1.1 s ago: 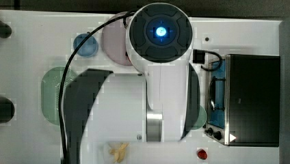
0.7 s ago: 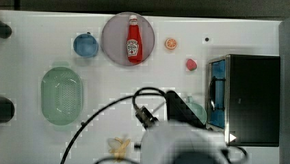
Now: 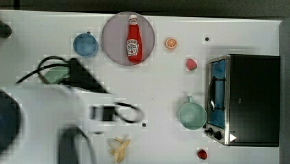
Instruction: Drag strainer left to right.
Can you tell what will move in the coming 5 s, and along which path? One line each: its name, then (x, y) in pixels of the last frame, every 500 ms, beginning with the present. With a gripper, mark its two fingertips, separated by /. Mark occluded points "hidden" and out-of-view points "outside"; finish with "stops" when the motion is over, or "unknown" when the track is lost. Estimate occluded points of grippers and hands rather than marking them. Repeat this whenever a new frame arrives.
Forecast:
green oval strainer: (62, 96) (62, 96) (62, 96) (63, 97) (70, 95) (77, 94) (88, 91) (111, 90) (131, 93) (149, 97) (156, 96)
gripper: (101, 115)/(80, 91) (64, 118)/(54, 96) (62, 112)/(58, 92) (75, 114)/(74, 95) (82, 108)/(81, 90) (90, 105)/(90, 87) (100, 101)/(101, 83) (122, 100)/(124, 83) (137, 105)/(140, 87) (156, 107)/(156, 89) (169, 106)/(169, 88)

